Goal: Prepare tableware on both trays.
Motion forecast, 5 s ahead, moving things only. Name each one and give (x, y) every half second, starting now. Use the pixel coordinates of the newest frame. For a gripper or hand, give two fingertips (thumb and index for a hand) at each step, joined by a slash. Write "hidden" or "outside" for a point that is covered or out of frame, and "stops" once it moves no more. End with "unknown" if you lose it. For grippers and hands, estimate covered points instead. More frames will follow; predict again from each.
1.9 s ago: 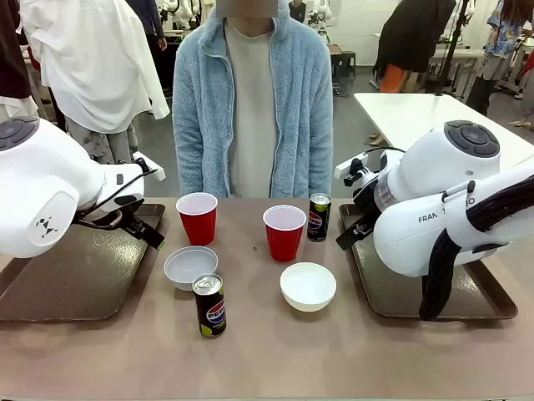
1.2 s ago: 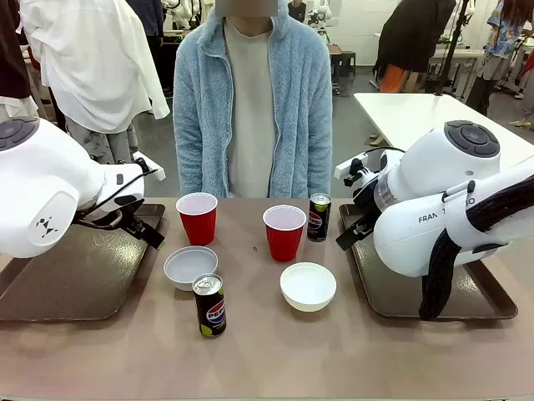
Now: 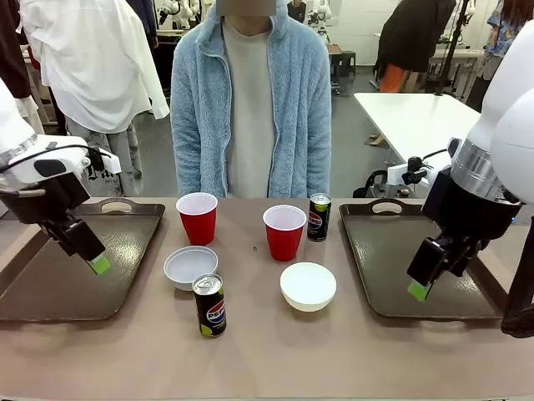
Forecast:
red plastic cup: (197, 218) (197, 218) (197, 218) (197, 218) (197, 218) (197, 218) (197, 218) (198, 217) (227, 125) (232, 95) (168, 144)
hand on the left: outside outside outside outside outside (200, 185)/(194, 190) (204, 195)/(187, 205) (209, 206)/(181, 220) (232, 134)/(235, 143) (231, 111)/(248, 118) (180, 143)/(167, 156)
robot's left gripper: (103, 270)/(78, 253) (84, 240)/(74, 241) (41, 206)/(45, 234) outside outside stops
robot's right gripper: (452, 274)/(417, 294) (440, 255)/(426, 246) (516, 254)/(508, 218) outside outside outside outside (507, 207)/(469, 170) (442, 233)/(399, 215) (462, 227)/(418, 206) (413, 247)/(369, 235)

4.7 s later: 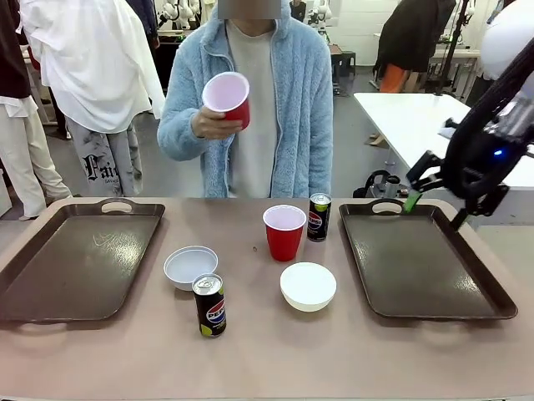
red plastic cup: (227, 100) (129, 174) (105, 188) (81, 203) (71, 209) stops
black Pepsi can: (319, 217) (319, 217) (319, 217) (319, 217) (319, 217) (319, 217) (319, 217) (319, 217) (319, 217) (353, 214) (410, 211)
white bowl: (308, 287) (308, 287) (308, 287) (308, 287) (313, 279) (322, 267) (330, 255) (376, 233) (420, 225) (450, 260) (480, 312)
hand on the left: (224, 114)/(242, 123) (151, 162)/(117, 178) outside outside outside outside outside outside outside outside outside
hand on the right: outside outside outside outside outside outside (295, 193)/(303, 199) (302, 196)/(325, 211) (306, 205)/(330, 216) (341, 210)/(360, 214) (400, 211)/(423, 214)
robot's right gripper: (453, 229)/(409, 210) (396, 256)/(352, 246) (367, 266)/(325, 260) (337, 283)/(312, 284) (340, 290)/(320, 291) (331, 286)/(329, 286) (345, 264)/(344, 264) (400, 231)/(398, 231) (453, 221)/(451, 221) (457, 239)/(455, 239) (521, 312)/(518, 312)

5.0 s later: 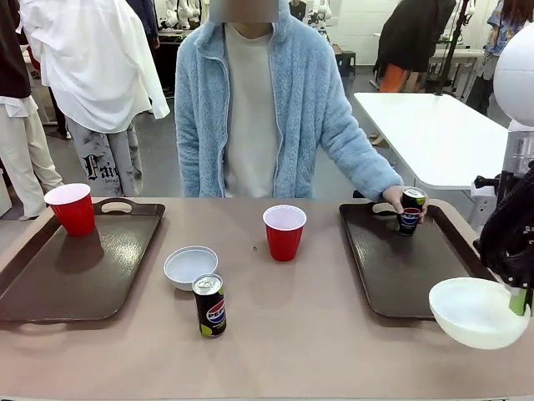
black Pepsi can: (210, 306) (210, 306) (210, 306) (210, 306) (210, 306) (210, 306) (210, 306) (210, 306) (210, 306) (210, 306) (217, 210)
white bowl: (480, 312) (462, 287) (436, 241) (427, 256) (424, 261) (426, 265) stops
hand on the left: outside outside outside outside outside outside outside (208, 184)/(202, 193) (212, 212)/(199, 225) (230, 287)/(191, 315) (234, 204)/(214, 222)
hand on the right: (400, 211)/(423, 214) (395, 210)/(432, 203) outside outside outside outside outside outside outside outside outside
robot's right gripper: (521, 312)/(518, 312) (502, 289)/(499, 289) (464, 246)/(462, 246) (448, 263)/(446, 263) (450, 266)/(446, 265) (470, 264)/(433, 257) (474, 242)/(433, 237) (487, 219)/(438, 215) (486, 221)/(437, 217) (490, 216)/(445, 203) outside/(522, 165)

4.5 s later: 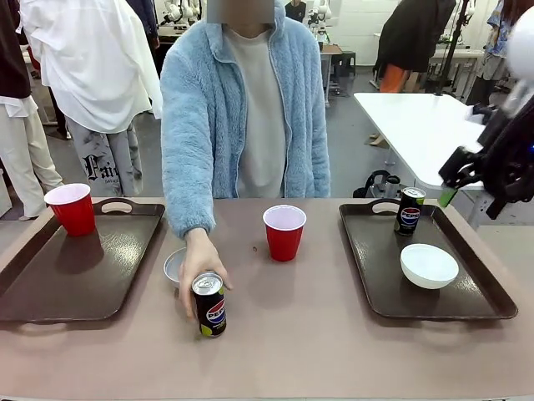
black Pepsi can: (210, 306) (217, 210) (223, 115) (186, 131) (139, 174) (92, 213) (55, 232) stops
hand on the left: (230, 287)/(191, 315) (234, 204)/(214, 222) (238, 120)/(237, 130) (201, 133)/(193, 141) (154, 170)/(132, 179) (107, 204)/(73, 210) (79, 214)/(46, 208) (125, 170)/(111, 174) outside outside outside
robot's left gripper: outside outside outside (28, 212)/outside (63, 208)/(29, 203) (15, 243)/outside outside outside outside (69, 220)/(38, 195) (150, 239)/(119, 218)
robot's right gripper: (490, 216)/(445, 203) outside/(522, 165) outside outside outside outside stops

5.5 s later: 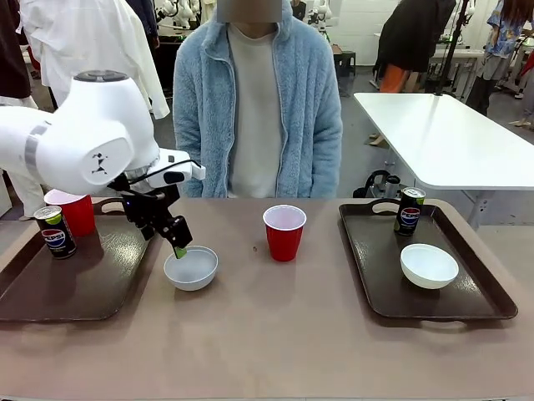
red plastic cup: (285, 232) (285, 232) (284, 232) (310, 224) (362, 216) (383, 224) stops
light grey bowl: (191, 268) (191, 268) (191, 268) (191, 268) (191, 268) (191, 268) (191, 268) (191, 268) (191, 266) (190, 263) (184, 254)
hand on the right: outside (292, 180)/(296, 188) (282, 212)/(300, 228) (302, 212)/(328, 226) (345, 209)/(377, 214) (355, 203)/(377, 202) (346, 176)/(355, 180) outside outside outside outside
robot's left gripper: (181, 254)/(152, 238) (185, 267)/(158, 251) (162, 268)/(138, 248) (102, 275)/(82, 249) (109, 275)/(88, 250) (162, 257)/(132, 242) (183, 250)/(154, 234) (185, 260)/(157, 243) (176, 259)/(170, 256) (177, 256)/(170, 252) (174, 250)/(173, 249)

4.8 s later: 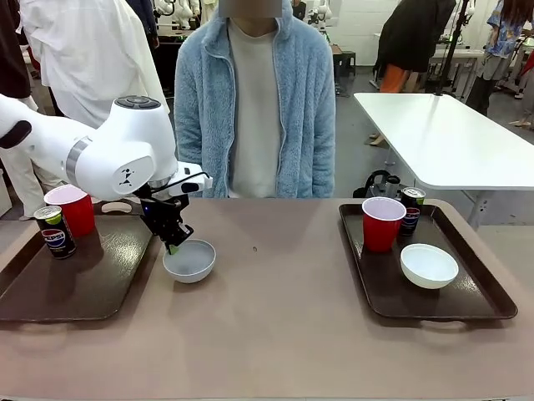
light grey bowl: (189, 261) (177, 244) (102, 241) (67, 253) (78, 269) (85, 277) stops
robot's left gripper: (174, 252)/(173, 251) (166, 238)/(165, 238) (87, 232)/(86, 231) (34, 249)/(32, 249) (57, 268)/(56, 268) (69, 269)/(57, 268) (65, 260)/(34, 254) (51, 254)/(10, 245) (49, 258)/(7, 249) (52, 214)/(26, 221) (11, 195)/(6, 220)

